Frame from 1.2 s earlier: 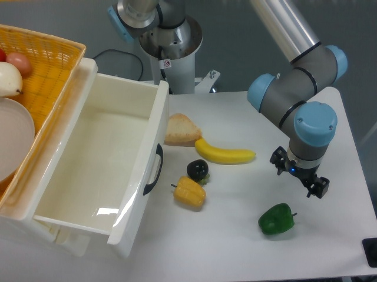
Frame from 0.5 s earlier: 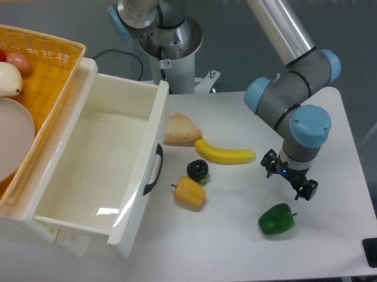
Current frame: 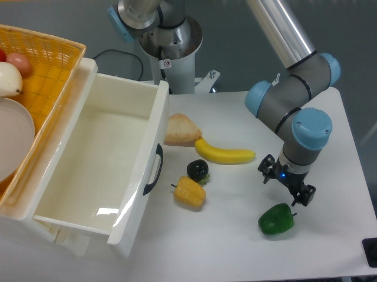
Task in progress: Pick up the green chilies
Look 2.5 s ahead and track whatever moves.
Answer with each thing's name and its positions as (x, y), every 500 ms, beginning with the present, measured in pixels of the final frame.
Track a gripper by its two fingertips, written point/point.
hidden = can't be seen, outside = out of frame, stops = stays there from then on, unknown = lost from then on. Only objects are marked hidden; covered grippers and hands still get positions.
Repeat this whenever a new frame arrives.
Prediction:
gripper: (292, 202)/(267, 181) (313, 223)/(285, 201) (309, 233)/(283, 209) (301, 231)/(276, 206) (294, 229)/(272, 204) (286, 226)/(271, 209)

